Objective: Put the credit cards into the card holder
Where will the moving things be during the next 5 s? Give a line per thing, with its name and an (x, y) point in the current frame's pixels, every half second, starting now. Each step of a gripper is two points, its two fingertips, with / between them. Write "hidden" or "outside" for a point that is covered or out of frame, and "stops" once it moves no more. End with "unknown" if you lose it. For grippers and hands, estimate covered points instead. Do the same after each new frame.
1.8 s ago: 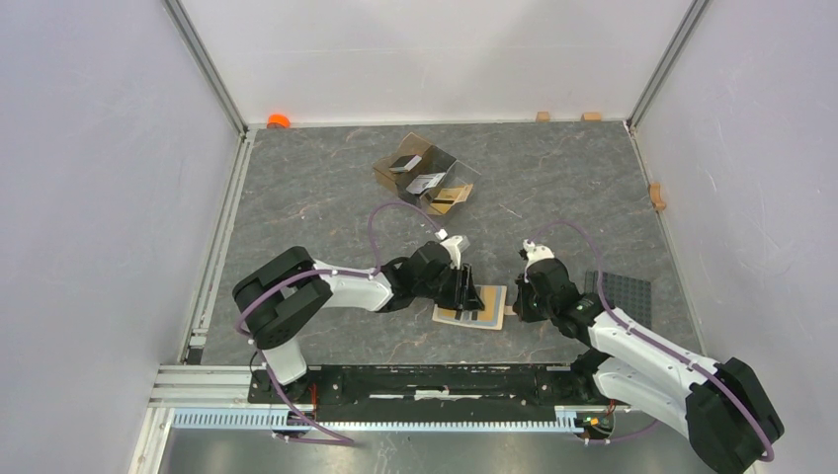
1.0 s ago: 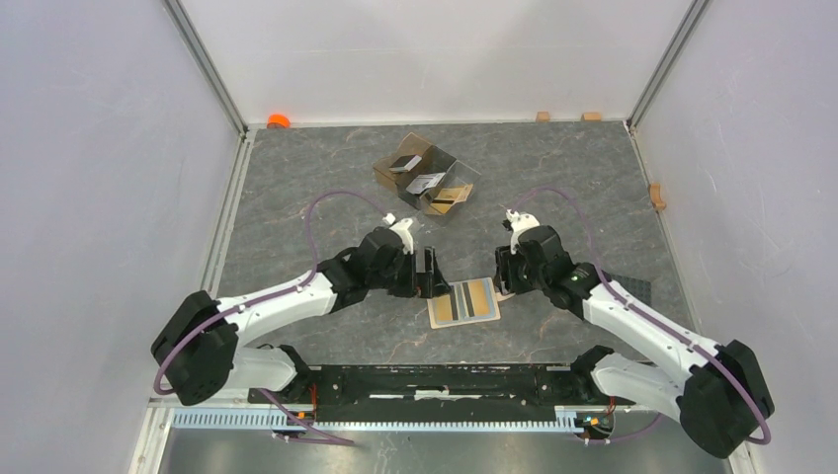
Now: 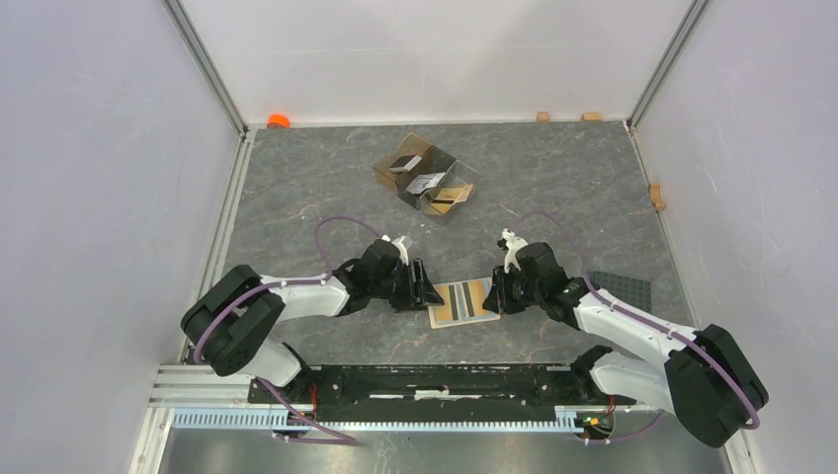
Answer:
robot's left gripper: (427, 306)/(443, 302) (430, 306)/(441, 303) (433, 306)/(436, 304) (435, 305)/(435, 305) (435, 305)/(435, 305) (435, 305)/(435, 305) (434, 305)/(434, 305) (435, 305)/(435, 305) (435, 305)/(435, 305) (434, 305)/(435, 305) (404, 282)/(433, 281)
robot's right gripper: (484, 305)/(487, 304) (484, 309)/(487, 308) (477, 309)/(481, 309) (486, 308)/(492, 307) (486, 304)/(494, 303) (486, 308)/(494, 307) (476, 312)/(482, 311) (471, 309)/(477, 308) (463, 305)/(468, 304) (453, 307)/(460, 304) (453, 276)/(473, 266)

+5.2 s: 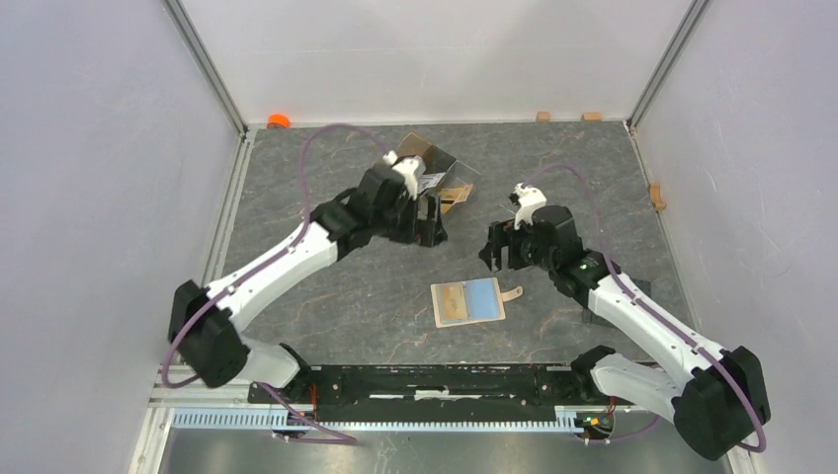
robot's left gripper: (413, 232)/(445, 238) (443, 194)/(474, 203) (448, 187)/(477, 197) (454, 197)/(476, 206) (458, 199)/(479, 209) (462, 200)/(486, 211) (453, 205)/(480, 218) (457, 207)/(484, 218) (461, 211)/(480, 218) (462, 210)/(464, 211) (454, 196)/(454, 196)
robot's right gripper: (480, 254)/(508, 245) (505, 246)/(540, 240) (514, 258)/(549, 252) (511, 266)/(545, 260) (511, 266)/(544, 260) (510, 268)/(543, 262) (511, 267)/(543, 262) (508, 267)/(541, 261) (509, 268)/(541, 263) (509, 268)/(541, 263) (507, 263)/(539, 255)

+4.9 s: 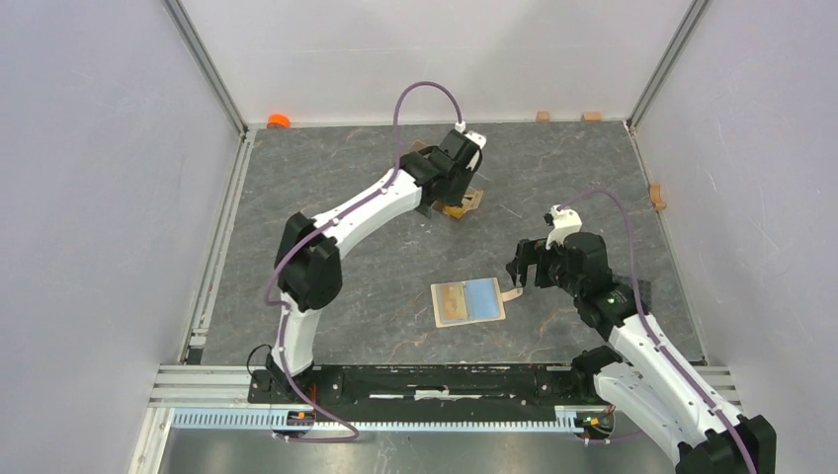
gold credit card: (454, 207) (451, 239) (456, 296) (473, 296) (483, 312) (478, 311) (474, 305) (471, 298) stops
robot's left gripper: (455, 199)/(455, 199) (453, 243)/(453, 243) (456, 288)/(456, 288) (436, 282)/(455, 292) (423, 299)/(446, 298) (424, 303)/(447, 302) (429, 302)/(443, 301) (431, 301)/(439, 301) stops
robot's right gripper: (508, 265)/(541, 258) (485, 267)/(506, 248) (464, 301)/(468, 289) (472, 298)/(472, 298) (482, 318)/(482, 318) (478, 317)/(478, 317) (473, 311)/(473, 311) (468, 303)/(468, 303) (468, 301)/(468, 301) stops

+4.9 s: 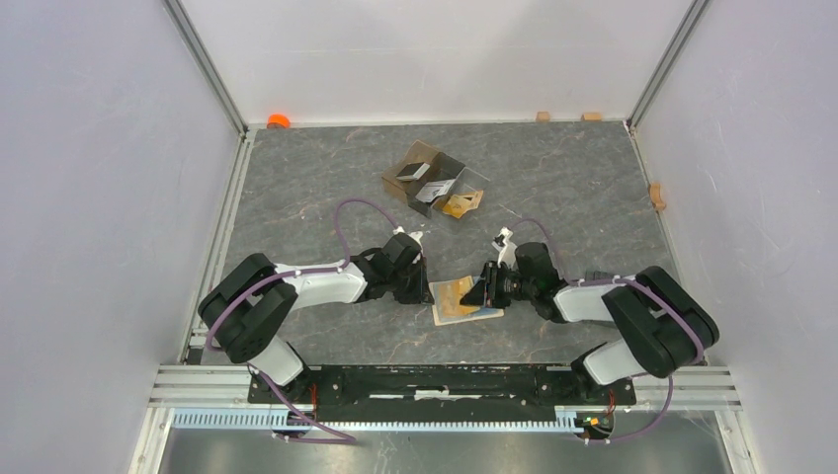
robot's left gripper: (432, 301)/(432, 301) (433, 301)/(433, 301) (433, 301)/(433, 301) (433, 301)/(433, 301) (400, 279)/(432, 281) (361, 237)/(395, 241) (355, 239)/(388, 244) stops
robot's right gripper: (462, 300)/(466, 301) (470, 292)/(484, 290) (458, 299)/(467, 297) (447, 301)/(461, 296) (469, 237)/(499, 232) (457, 194)/(486, 193) (459, 199)/(488, 200) (472, 199)/(498, 201) (476, 200)/(489, 201) (477, 203)/(486, 204) (469, 207)/(478, 208)

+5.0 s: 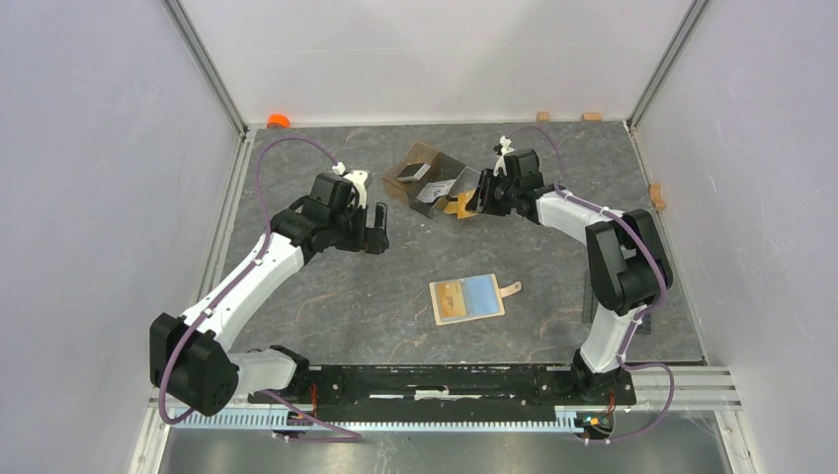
gold credit card: (469, 204) (467, 204) (467, 203) (470, 210) (457, 232) (456, 242) (458, 280) (454, 301) (457, 303) stops
robot's left gripper: (353, 240)/(387, 244) (353, 240)/(386, 244) (353, 240)/(386, 244) (374, 231)/(402, 232) (440, 234)/(455, 243) (457, 241)/(457, 241) (462, 288)/(462, 288) (458, 304)/(458, 304) (461, 306)/(461, 306) stops
robot's right gripper: (470, 207)/(478, 208) (472, 210)/(478, 211) (473, 208)/(473, 208) (478, 214)/(478, 214) (465, 243)/(465, 243) (463, 244)/(465, 239) (495, 266)/(521, 261) (506, 291)/(521, 289) (516, 287)/(517, 287) stops

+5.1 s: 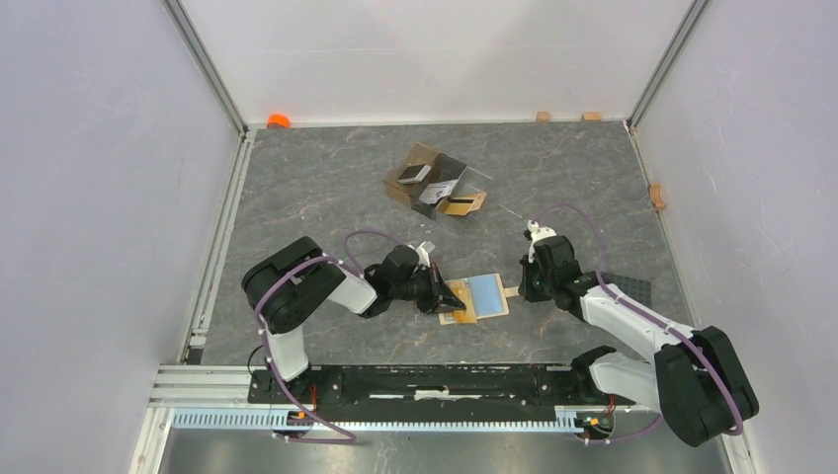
robot's left gripper: (465, 307)/(465, 307) (468, 306)/(468, 306) (468, 303)/(468, 303) (468, 306)/(468, 306) (470, 306)/(470, 306) (471, 303)/(471, 303) (473, 299)/(473, 299) (472, 295)/(472, 295) (475, 296)/(475, 296) (461, 291)/(472, 288) (459, 296)/(472, 294)

